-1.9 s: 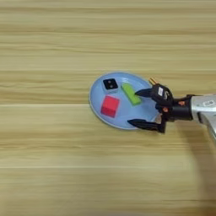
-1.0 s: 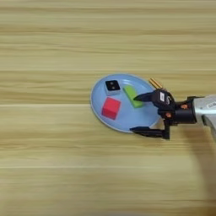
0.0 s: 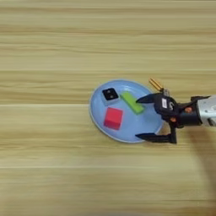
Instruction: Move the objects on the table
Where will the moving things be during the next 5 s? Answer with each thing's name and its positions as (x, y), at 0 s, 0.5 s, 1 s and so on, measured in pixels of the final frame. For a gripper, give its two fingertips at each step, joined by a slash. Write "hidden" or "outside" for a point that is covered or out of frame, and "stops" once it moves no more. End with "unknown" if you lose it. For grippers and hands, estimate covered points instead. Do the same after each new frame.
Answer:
blue round plate: (127, 111) (134, 124) (135, 126) (136, 129) (136, 129) (136, 129) (136, 129) (133, 131) (122, 137) (114, 143) (109, 145)
red cube: (113, 118) (119, 131) (121, 134) (123, 137) (123, 137) (123, 137) (123, 137) (118, 136) (102, 137) (93, 140) (88, 138)
green rectangular block: (132, 103) (140, 114) (141, 116) (141, 118) (141, 118) (141, 118) (141, 118) (140, 121) (133, 131) (126, 137) (122, 141)
black and white charger plug: (110, 97) (117, 106) (117, 108) (118, 111) (118, 111) (118, 111) (118, 111) (117, 111) (112, 114) (107, 117) (107, 119)
black two-finger robot gripper: (136, 102)/(135, 135) (135, 115)/(142, 153) (136, 105)/(140, 142) (136, 94)/(137, 131) (143, 61)/(132, 90) (152, 53)/(138, 80) (151, 59)/(141, 87) (150, 67)/(143, 96) (147, 77)/(143, 107) (143, 78)/(138, 109) (149, 71)/(141, 101)

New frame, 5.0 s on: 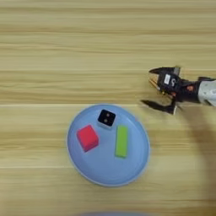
orange-handled screwdriver: (165, 93) (165, 93) (165, 93) (165, 93) (165, 93) (165, 93) (163, 93) (159, 79) (153, 67) (143, 71) (124, 103)
black two-finger robot gripper: (149, 71)/(141, 101) (154, 73)/(142, 97) (159, 75)/(143, 93) (164, 77)/(144, 89) (163, 81)/(148, 90) (161, 85)/(151, 90) (159, 85)/(152, 89) (155, 71)/(149, 75) (147, 58)/(141, 64) (136, 62)/(131, 69) (113, 96)/(112, 105)

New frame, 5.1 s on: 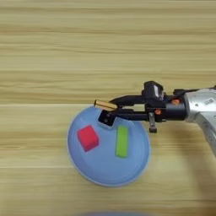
orange-handled screwdriver: (120, 110) (113, 137) (114, 146) (114, 150) (114, 152) stops
black two-finger robot gripper: (109, 102)/(109, 113) (100, 134)/(103, 145) (101, 145)/(105, 155) (102, 152)/(107, 161) (102, 156)/(109, 165) (101, 156)/(111, 166) (101, 146)/(114, 163) (104, 130)/(120, 157) (106, 113)/(125, 150) (113, 91)/(125, 129) (109, 90)/(111, 126)

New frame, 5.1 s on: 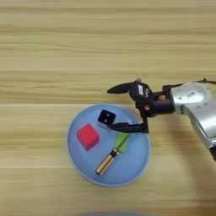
blue round plate: (109, 145) (109, 145) (107, 148) (106, 150) (106, 150) (111, 166) (115, 173) (118, 176) stops
red cube: (88, 137) (88, 137) (87, 140) (85, 141) (85, 141) (88, 159) (92, 168) (94, 172) stops
green rectangular block: (124, 138) (124, 138) (122, 141) (121, 142) (121, 142) (125, 156) (129, 162) (131, 165) (133, 165) (134, 165) (135, 165)
black and white charger plug: (107, 119) (107, 119) (106, 119) (105, 117) (105, 117) (104, 130) (106, 136) (107, 139) (107, 140) stops
orange-handled screwdriver: (114, 153) (114, 153) (113, 156) (112, 157) (112, 157) (119, 174) (124, 181) (127, 185) stops
black two-finger robot gripper: (107, 91)/(107, 126) (108, 99)/(104, 130) (107, 105)/(104, 128) (106, 107)/(103, 126) (106, 107)/(103, 126) (103, 118)/(104, 140) (104, 124)/(107, 146) (104, 124)/(108, 149) (103, 120)/(107, 150) (102, 115)/(107, 150) (108, 105)/(111, 141)

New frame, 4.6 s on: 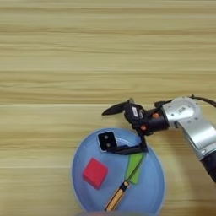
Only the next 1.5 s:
black two-finger robot gripper: (102, 114)/(107, 150) (110, 103)/(113, 139) (117, 92)/(119, 127) (123, 84)/(124, 118)

